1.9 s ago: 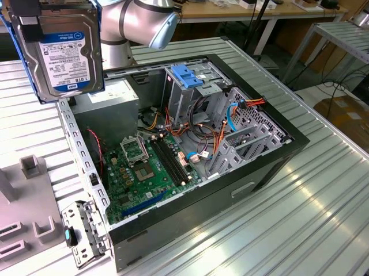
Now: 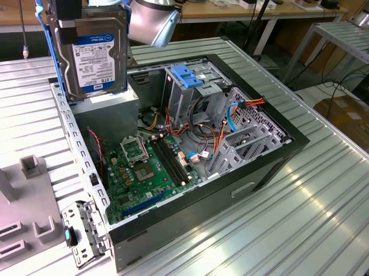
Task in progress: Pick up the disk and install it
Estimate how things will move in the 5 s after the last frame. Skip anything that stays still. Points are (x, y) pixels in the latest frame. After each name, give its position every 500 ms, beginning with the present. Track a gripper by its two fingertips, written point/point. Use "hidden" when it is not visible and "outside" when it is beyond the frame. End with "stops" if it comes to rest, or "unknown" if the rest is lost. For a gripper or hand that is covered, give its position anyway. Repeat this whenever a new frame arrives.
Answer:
hard drive in blue caddy: (89, 53) (99, 52) (109, 52) (115, 52) (115, 52) (116, 52) (117, 54) (118, 55) (121, 58) (125, 60) (131, 63)
gripper: (66, 34)/(72, 44) (82, 33)/(88, 43) (92, 33)/(99, 43) (94, 33)/(101, 43) (94, 33)/(101, 43) (95, 33)/(101, 43) (96, 34)/(102, 45) (98, 36)/(104, 47) (99, 38)/(106, 49) (104, 41)/(111, 52) (112, 44)/(119, 55)

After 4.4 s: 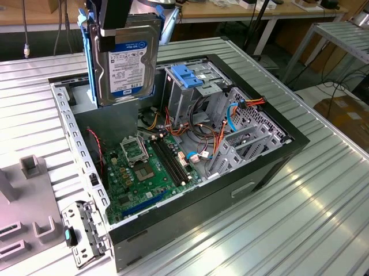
hard drive in blue caddy: (124, 59) (130, 62) (138, 63) (147, 64) (155, 63) (161, 65) (167, 67) (172, 70) (178, 72) (182, 75) (187, 79)
gripper: (103, 41)/(110, 51) (109, 43)/(117, 54) (119, 45)/(127, 56) (128, 45)/(136, 55) (138, 44)/(146, 55) (148, 45)/(156, 55) (153, 47)/(161, 57) (157, 50)/(166, 61) (162, 54)/(171, 65) (168, 57)/(176, 68) (172, 61)/(182, 72)

